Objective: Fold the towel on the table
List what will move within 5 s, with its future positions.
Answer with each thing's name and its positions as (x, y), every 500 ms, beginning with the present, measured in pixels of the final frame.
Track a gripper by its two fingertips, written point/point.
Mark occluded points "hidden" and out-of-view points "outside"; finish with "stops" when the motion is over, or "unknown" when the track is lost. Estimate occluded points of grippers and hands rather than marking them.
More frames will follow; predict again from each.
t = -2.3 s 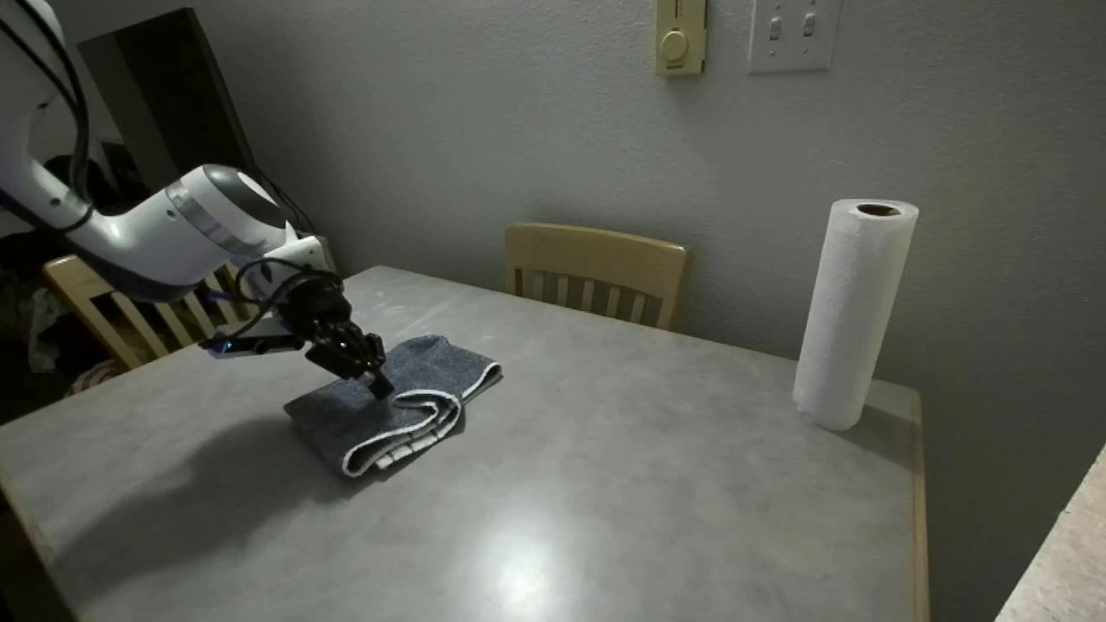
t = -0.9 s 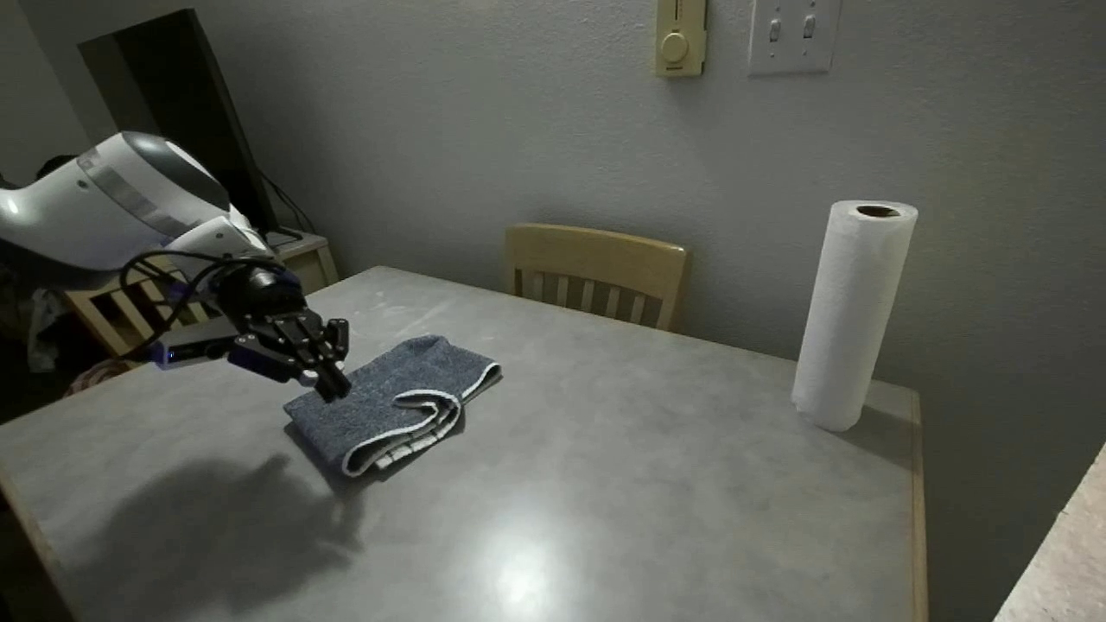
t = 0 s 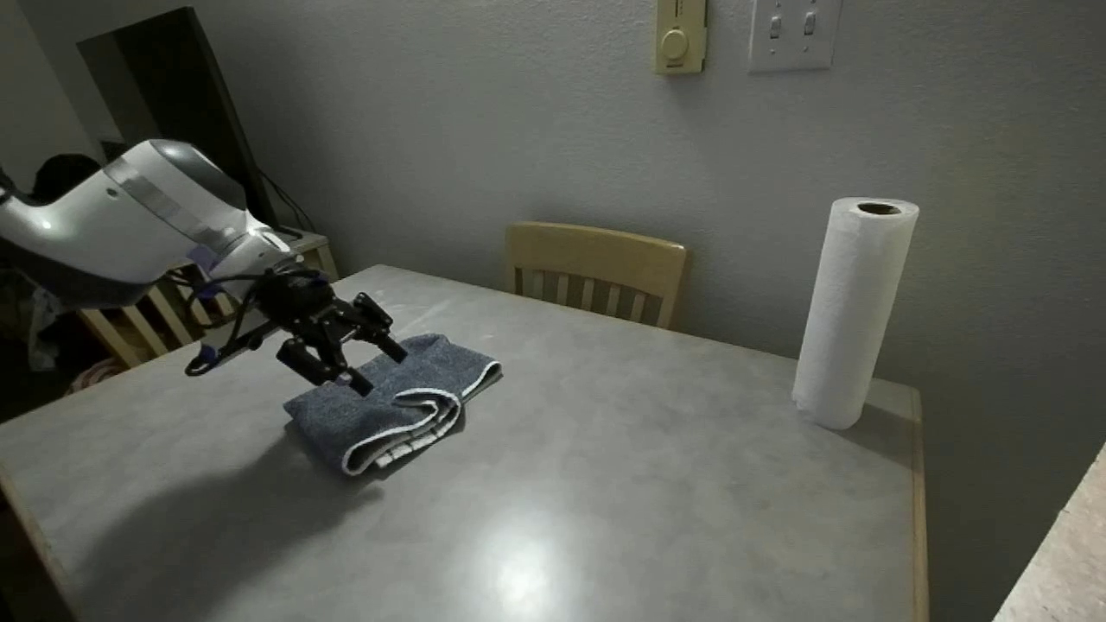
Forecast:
gripper: (369, 388)/(399, 360) (398, 392)/(425, 344) (381, 379)/(403, 330) (370, 381)/(389, 330) (303, 422)/(330, 371) (328, 395)/(361, 353) (346, 368)/(378, 327) (345, 391)/(379, 353) (359, 398)/(389, 358) (356, 405)/(385, 366) (358, 418)/(385, 380)

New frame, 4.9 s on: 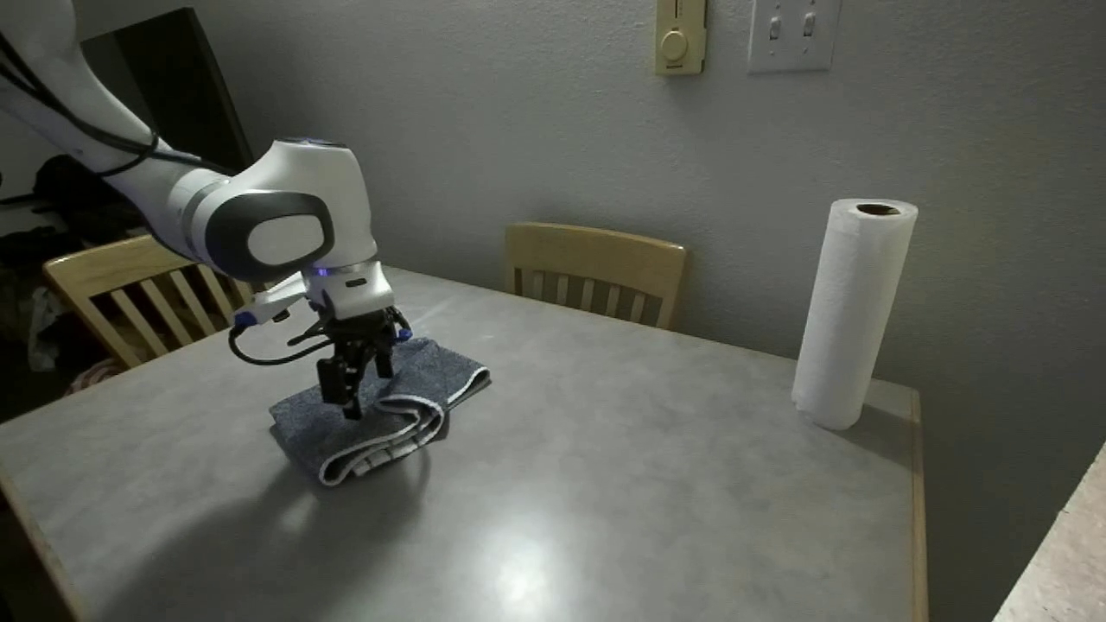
gripper: (356, 415)/(384, 378) (368, 427)/(397, 392) (372, 426)/(402, 391) (378, 419)/(407, 386) (393, 413)/(421, 379) (403, 414)/(432, 376) (397, 412)/(431, 374) (400, 397)/(437, 357) (409, 392)/(434, 364) (420, 381)/(424, 376) (441, 372)/(441, 370)

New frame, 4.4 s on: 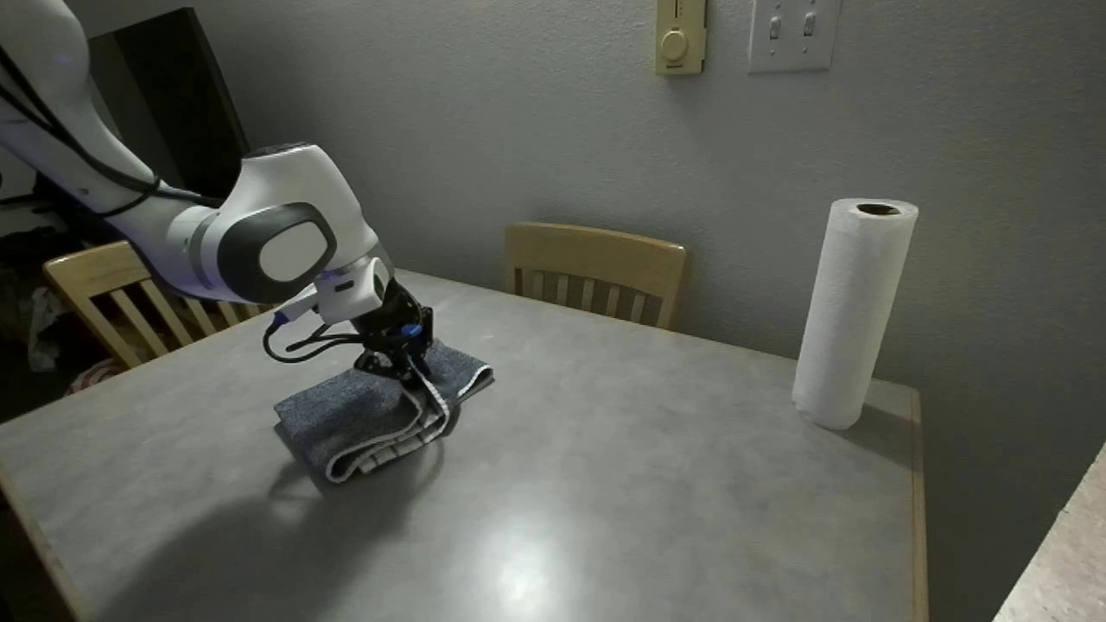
blue-gray towel with white trim: (382, 406) (383, 409) (385, 409) (385, 409) (385, 409) (385, 409) (385, 409) (385, 409) (399, 415) stops
gripper: (416, 384)/(425, 374) (436, 374)/(437, 373) (447, 367)/(449, 364) (445, 389)/(464, 363) (438, 376)/(472, 333) (352, 327)/(393, 297) (350, 350)/(370, 339) (395, 389)/(396, 389) (432, 415)/(432, 414) (438, 413)/(438, 412) (458, 408)/(458, 407)

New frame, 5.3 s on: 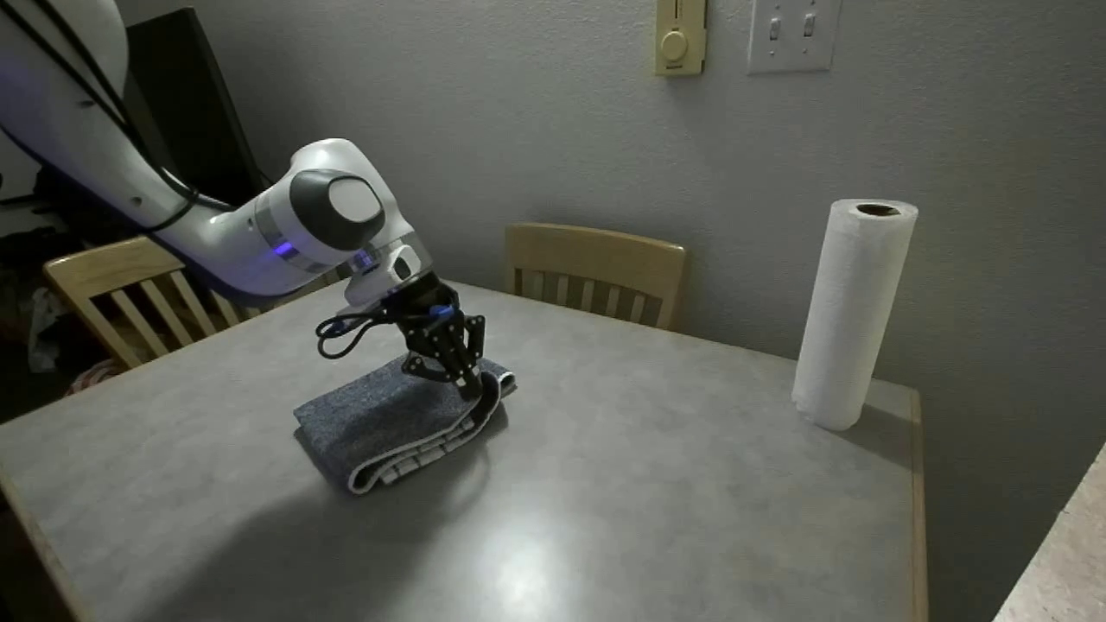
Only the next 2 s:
gripper: (475, 394)/(476, 393) (484, 387)/(484, 387) (452, 356)/(452, 356) (399, 323)/(400, 323) (359, 328)/(385, 313)

